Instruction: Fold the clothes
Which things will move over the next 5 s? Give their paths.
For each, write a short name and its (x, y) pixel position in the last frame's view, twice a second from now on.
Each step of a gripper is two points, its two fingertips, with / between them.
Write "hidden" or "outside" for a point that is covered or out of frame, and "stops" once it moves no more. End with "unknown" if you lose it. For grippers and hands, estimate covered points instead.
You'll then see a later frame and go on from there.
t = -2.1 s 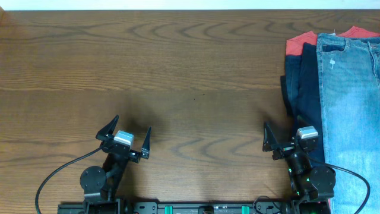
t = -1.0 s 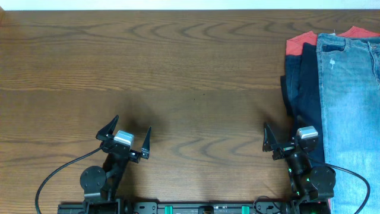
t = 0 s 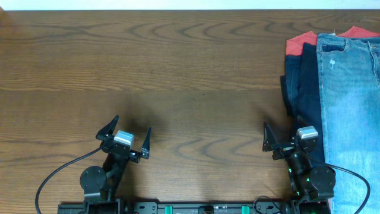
robot's left gripper: (120, 118)/(151, 129) (120, 118)/(151, 129) (120, 118)/(151, 129) (120, 118)/(151, 129) (120, 118)/(151, 129) (121, 118)/(151, 128) (106, 109)/(140, 115) (95, 74)/(130, 73) (102, 74)/(135, 74) (110, 88)/(140, 86) (112, 89)/(142, 85)
robot's right gripper: (266, 123)/(296, 117) (266, 123)/(296, 117) (266, 123)/(296, 117) (266, 123)/(296, 117) (266, 123)/(296, 117) (266, 124)/(296, 117) (268, 126)/(299, 119) (263, 88)/(293, 85) (277, 61)/(307, 66) (313, 64)/(328, 71) (314, 76)/(325, 82)

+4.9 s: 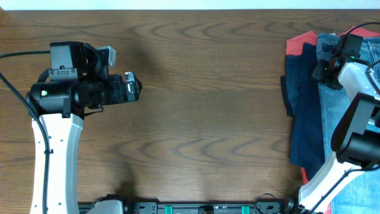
light blue jeans: (353, 122) (354, 122) (357, 122) (360, 122) (363, 122) (364, 108) (260, 110) (204, 112) (197, 110) (190, 109) (163, 112)
robot's left gripper: (112, 89)/(142, 85) (112, 89)/(142, 85) (112, 89)/(142, 85) (112, 89)/(142, 85) (111, 87)/(141, 84) (60, 63)/(101, 60) (4, 95)/(58, 81) (11, 82)/(60, 69) (110, 52)/(121, 51) (131, 71)/(132, 71) (84, 90)/(85, 90)
robot's right gripper: (317, 74)/(327, 79) (327, 78)/(328, 79) (337, 69)/(349, 75) (319, 79)/(334, 84) (339, 76)/(339, 76) outside (180, 33)/(187, 28) (183, 45)/(219, 25) (267, 28)/(300, 29) (275, 44)/(293, 47) (263, 47)/(281, 50)

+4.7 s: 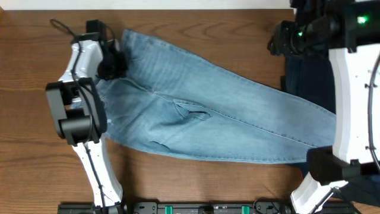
light blue jeans: (187, 108) (146, 114) (122, 118) (123, 117) (128, 113) (128, 113) (128, 113) (128, 113) (128, 113) (129, 111) (132, 107)
robot's left gripper: (125, 74)/(125, 74) (53, 102)/(53, 101) (28, 93)/(28, 92) (37, 69)/(40, 67) (48, 74)/(57, 67) (32, 70)/(48, 61) (30, 76)/(48, 65) (30, 83)/(55, 68) (43, 93)/(67, 78) (48, 92)/(72, 78) (32, 111)/(56, 93)
robot's right gripper: (269, 45)/(287, 48) (249, 51)/(266, 53) (233, 86)/(238, 86) (221, 82)/(224, 82) (218, 60)/(226, 61) (240, 66)/(255, 66) (246, 114)/(256, 114) (238, 105)/(267, 104) (249, 104)/(264, 107) (255, 99)/(255, 99) (267, 83)/(279, 86)

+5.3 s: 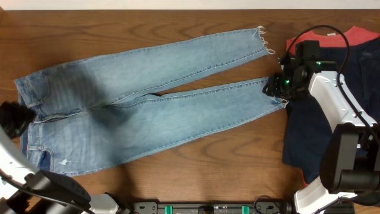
light blue jeans: (134, 105) (134, 105) (133, 106) (132, 106) (131, 107) (132, 104) (135, 100) (138, 96) (141, 97) stops
robot's left gripper: (15, 146)/(32, 122) (29, 182)/(34, 161) (34, 179)/(39, 160) (38, 168)/(38, 167) (38, 172)/(38, 171) (26, 173)/(27, 172) (15, 180)/(15, 179) (11, 157)/(11, 156) (20, 130)/(20, 129) (12, 133)/(12, 132) (13, 133)/(14, 132)
robot's right gripper: (264, 90)/(276, 93) (263, 101)/(276, 104) (262, 108)/(276, 111) (268, 103)/(287, 109) (270, 103)/(274, 104) (287, 97)/(287, 97) (313, 69)/(313, 69) (278, 35)/(278, 35) (261, 52)/(261, 52) (276, 58)/(276, 58) (266, 72)/(266, 72)

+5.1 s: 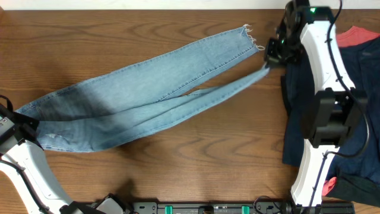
light blue jeans: (139, 99) (140, 96) (137, 98) (135, 97) (134, 100) (134, 110) (145, 113) (146, 113) (144, 116) (141, 119) (136, 123)
robot's left gripper: (15, 133)/(16, 132) (19, 134)/(20, 133) (20, 135)/(20, 134) (23, 132)/(24, 131) (27, 130)/(27, 129) (21, 134)/(22, 133) (13, 137)/(14, 136) (14, 138)/(15, 137) (24, 151)/(26, 148) (32, 163)/(33, 162) (31, 195)/(35, 177)
robot's right gripper: (267, 67)/(267, 67) (261, 24)/(261, 24) (268, 59)/(268, 59) (244, 32)/(244, 32) (235, 49)/(235, 49) (254, 89)/(254, 89) (293, 91)/(293, 91) (298, 96)/(298, 96) (289, 95)/(289, 95) (289, 90)/(289, 90) (289, 86)/(289, 86)

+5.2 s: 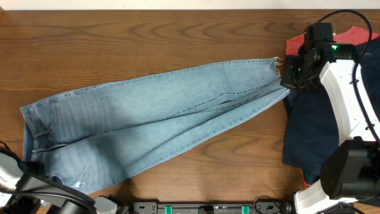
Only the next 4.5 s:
light blue jeans: (134, 125) (134, 126) (134, 127) (135, 124) (137, 121) (139, 119) stops
robot's left gripper: (35, 199)/(39, 181) (40, 210)/(40, 194) (44, 205)/(44, 196) (46, 197)/(46, 196) (36, 175)/(36, 174) (39, 189)/(39, 177) (44, 191)/(44, 177) (49, 192)/(49, 178) (44, 203)/(43, 188) (43, 202)/(42, 188)
robot's right gripper: (289, 86)/(289, 86) (289, 84)/(289, 84) (289, 85)/(289, 85) (291, 83)/(291, 83) (290, 67)/(290, 67) (290, 67)/(290, 67) (290, 70)/(290, 70) (290, 71)/(290, 71) (294, 71)/(294, 71) (294, 71)/(294, 71)

